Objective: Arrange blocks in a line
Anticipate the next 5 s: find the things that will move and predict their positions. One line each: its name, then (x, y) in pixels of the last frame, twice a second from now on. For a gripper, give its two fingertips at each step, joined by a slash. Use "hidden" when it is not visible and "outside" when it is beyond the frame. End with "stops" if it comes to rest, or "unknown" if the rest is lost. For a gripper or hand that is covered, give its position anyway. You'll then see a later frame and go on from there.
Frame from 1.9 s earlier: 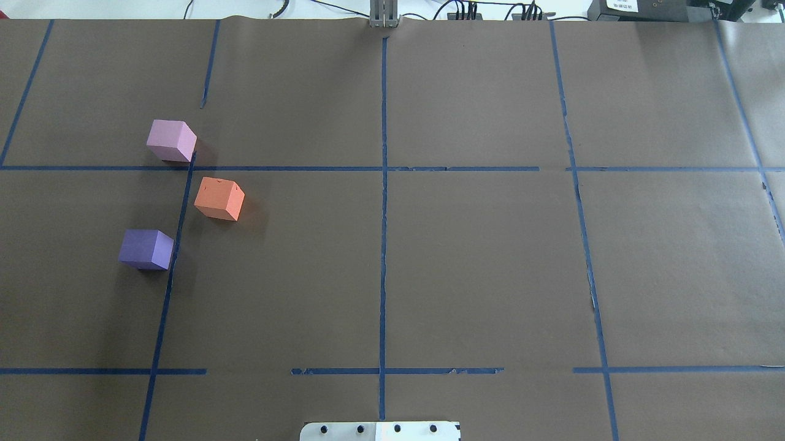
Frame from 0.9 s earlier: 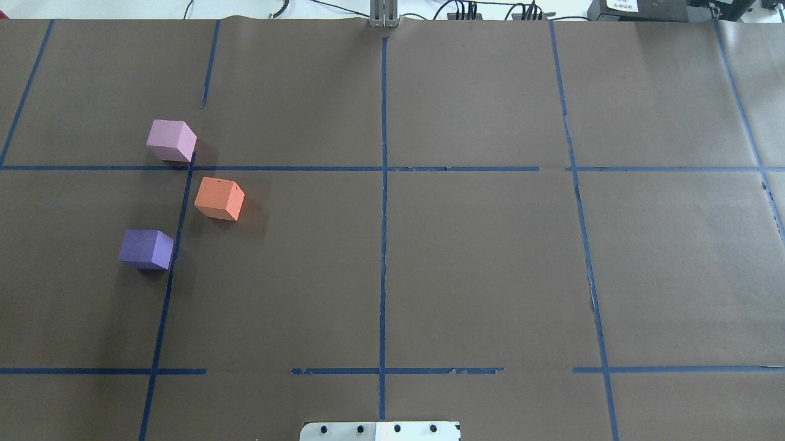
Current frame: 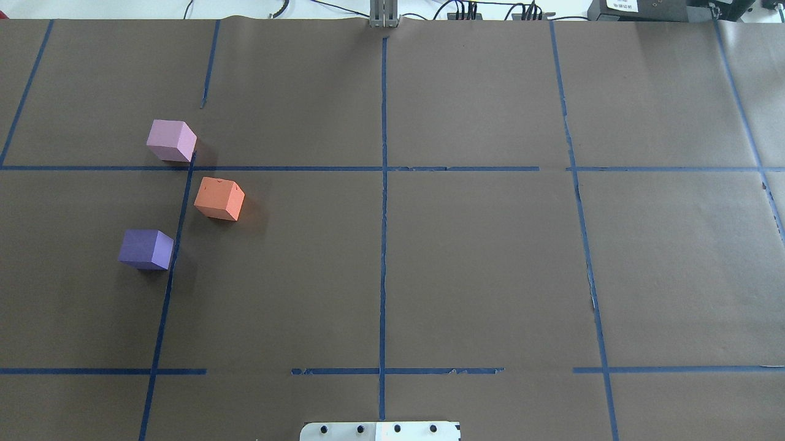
orange block: (220, 198) (220, 198) (220, 198) (220, 198) (220, 198) (220, 198) (220, 198) (220, 198) (212, 177) (165, 164) (127, 168)
robot's left gripper: outside outside (95, 122)/(141, 129) (173, 161)/(214, 168) (192, 170)/(234, 174) (194, 180)/(237, 182) (198, 194)/(240, 196) (200, 198)/(238, 200) (206, 189)/(234, 190) (157, 155)/(186, 155) (108, 165)/(139, 167)

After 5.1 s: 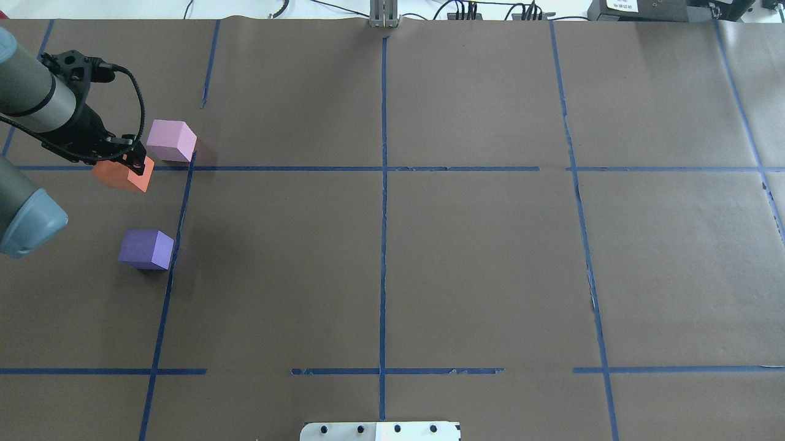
orange block: (124, 172) (135, 173) (141, 177) (146, 182) (150, 186) (151, 187) (153, 188) stops
robot's left gripper: (109, 168)/(139, 170) (120, 171)/(149, 173) (125, 175)/(153, 176) (131, 181)/(158, 182) (137, 185)/(163, 187) (138, 187)/(164, 188) (140, 188)/(166, 189) (143, 190)/(168, 191) (142, 192)/(173, 193) (136, 189)/(178, 189) (133, 181)/(176, 182)

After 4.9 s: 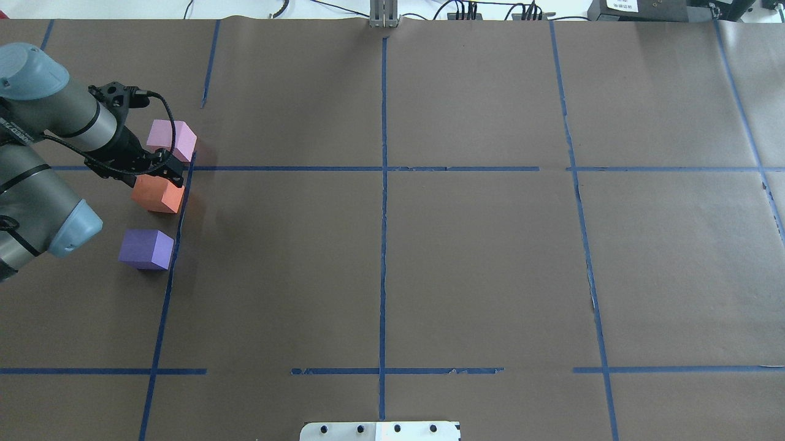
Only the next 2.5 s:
robot's left gripper: (136, 183)/(178, 184) (127, 176)/(171, 178) (66, 155)/(115, 155) outside outside outside

